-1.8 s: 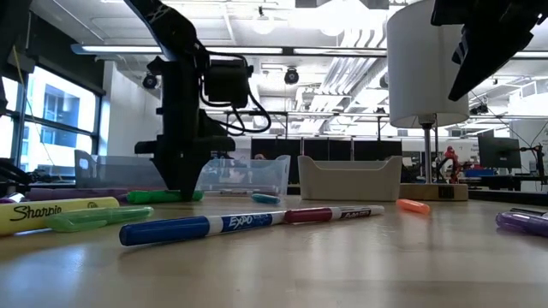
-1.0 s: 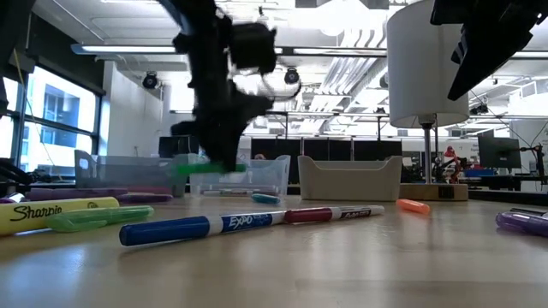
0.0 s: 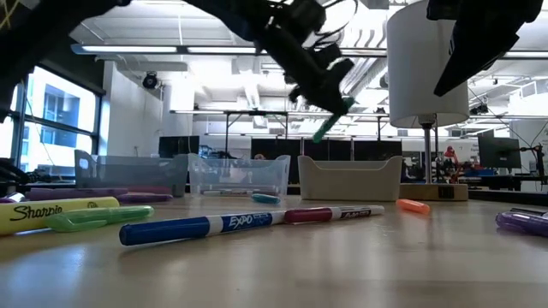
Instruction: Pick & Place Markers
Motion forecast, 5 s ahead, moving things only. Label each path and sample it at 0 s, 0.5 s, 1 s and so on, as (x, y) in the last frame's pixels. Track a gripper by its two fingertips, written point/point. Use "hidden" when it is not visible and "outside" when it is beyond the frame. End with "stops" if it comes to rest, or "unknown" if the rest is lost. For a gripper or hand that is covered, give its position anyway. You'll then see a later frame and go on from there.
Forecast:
orange highlighter: (413, 206) (413, 206) (413, 206) (413, 206) (413, 206) (414, 205) (390, 173) (323, 56) (301, 7) (301, 4) (272, 20)
robot's left gripper: (343, 115)/(347, 114) (337, 129)/(346, 129) (327, 125)/(328, 125) (258, 131)/(258, 131) (162, 130)/(162, 130) (151, 121)/(151, 121) (160, 114)/(160, 113) (244, 34)/(246, 8) outside outside outside
robot's right gripper: (437, 96)/(437, 96) (437, 96)/(437, 96) (415, 82)/(415, 82) (396, 81)/(396, 81) (413, 156)/(414, 156) (410, 209)/(425, 208) (413, 210)/(416, 209) (314, 51)/(315, 54) outside/(294, 1) outside outside

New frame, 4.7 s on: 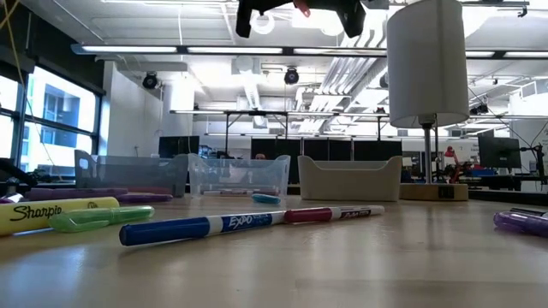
orange highlighter: (301, 3) (253, 31) (205, 58) (158, 85) (152, 120) (147, 156) (142, 192) stops
black Expo marker: (533, 214) (533, 214) (533, 214) (533, 214) (533, 214) (533, 214) (533, 214) (533, 214) (533, 214) (533, 214) (489, 203)
robot's left gripper: outside outside (306, 1)/outside (182, 88)/(183, 87) (139, 154)/(141, 154) (142, 156)/(143, 156) (160, 75)/(160, 75) (163, 48)/(163, 47) (153, 43)/(153, 43) (150, 43)/(150, 43) (153, 68)/(153, 68)
robot's right gripper: outside outside outside/(294, 6) outside/(297, 14) (295, 11)/(304, 28) (327, 74)/(332, 80) (393, 114)/(393, 114) (495, 97)/(495, 97) (538, 153)/(546, 152) outside (528, 241)/(534, 240)

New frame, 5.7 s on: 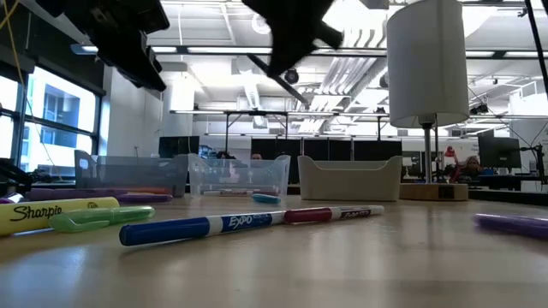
black Expo marker: (277, 80) (258, 119) (244, 159) (240, 192) stops
purple highlighter with translucent cap: (516, 225) (510, 225) (505, 224) stops
slim purple highlighter: (144, 198) (144, 198) (144, 198) (144, 198) (144, 198) (144, 198) (145, 198) (150, 191) (160, 164) (148, 176) (135, 188)
robot's left gripper: (164, 88)/(164, 88) (152, 87)/(152, 87) (152, 92)/(152, 92) (145, 102)/(145, 101) (151, 135)/(152, 132) (149, 177)/(154, 178) (146, 203)/(152, 206) (149, 208)/(151, 208) (189, 154)/(191, 154) (174, 128)/(175, 128) (138, 150)/(140, 151)
robot's right gripper: (272, 79)/(274, 79) (242, 100)/(243, 100) (242, 151)/(245, 150) (244, 138)/(249, 138) (291, 128)/(292, 128) (373, 91)/(373, 91) (402, 108)/(402, 108) stops

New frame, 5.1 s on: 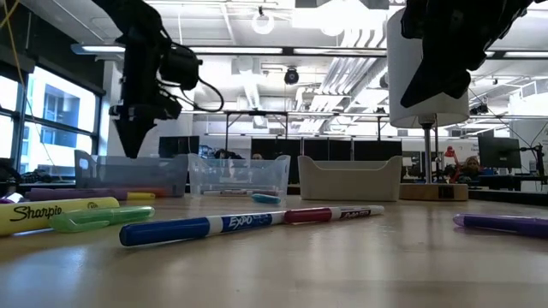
red Expo marker: (334, 214) (334, 214) (334, 214) (334, 214) (334, 214) (337, 214) (353, 212) (352, 153) (302, 114) (250, 136) (241, 182)
robot's left gripper: (131, 154)/(134, 156) (151, 138)/(156, 138) (187, 113)/(187, 112) (128, 171)/(128, 171) (111, 159)/(111, 159) (103, 142)/(103, 142) (106, 131)/(106, 131) (119, 121)/(119, 121) (171, 102)/(171, 102) (172, 116)/(172, 116) (157, 135)/(157, 135)
robot's right gripper: (402, 105)/(402, 105) (402, 105)/(402, 105) (397, 102)/(397, 102) (381, 81)/(381, 81) (332, 125)/(331, 125) (340, 210)/(330, 207) (363, 238)/(360, 237) (351, 149)/(350, 148) (298, 88)/(298, 88) (240, 135)/(240, 134) (240, 149)/(239, 145)

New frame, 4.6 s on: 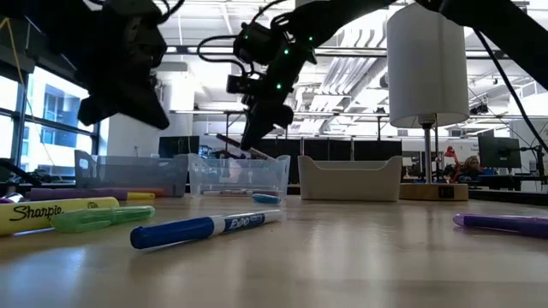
red Expo marker: (245, 148) (240, 191) stops
light green highlighter: (103, 218) (103, 218) (103, 218) (103, 218) (103, 218) (103, 218) (104, 218) (122, 216) (140, 216) (185, 188) (236, 153)
robot's left gripper: (167, 126)/(167, 126) (158, 135)/(158, 135) (155, 141)/(161, 130) (177, 121)/(185, 114) (170, 169)/(190, 166) (107, 205)/(133, 206) (95, 217)/(120, 220) (100, 217)/(124, 221) (110, 220)/(134, 224) (123, 243)/(140, 245) (218, 164)/(222, 163)
robot's right gripper: (240, 146)/(240, 145) (245, 146)/(245, 143) (306, 113)/(307, 114) (379, 119)/(380, 120) (458, 118)/(458, 118) (478, 117)/(478, 117) (473, 112)/(473, 113) (472, 112)/(472, 112) (469, 112)/(469, 112) (467, 111)/(467, 111) (457, 135)/(456, 135)

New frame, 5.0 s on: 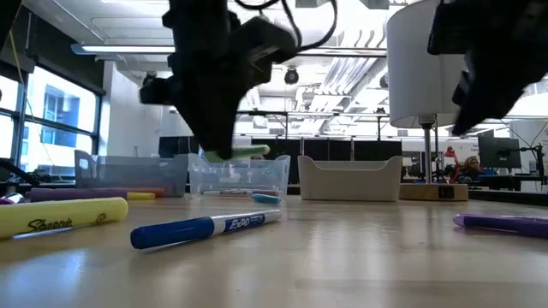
magenta marker: (5, 203) (5, 203) (5, 203) (5, 203) (5, 203) (5, 203) (5, 203) (5, 203) (13, 204) (93, 133) (227, 79)
robot's left gripper: (218, 164)/(222, 163) (171, 121)/(172, 121) (132, 148)/(133, 149) (134, 152)/(136, 153) (142, 134)/(143, 134) (75, 118)/(75, 118) (11, 151)/(11, 151) (23, 179)/outside outside (59, 164)/(48, 165) (230, 83)/(229, 81)
robot's right gripper: (457, 135)/(456, 135) (367, 111)/(367, 111) (357, 111)/(357, 111) (357, 110)/(357, 110) (360, 111)/(360, 111) (366, 110)/(366, 110) (367, 109)/(367, 109) (369, 109)/(369, 109) (372, 112)/(372, 112) (385, 111)/(385, 111) (436, 149)/(436, 149)

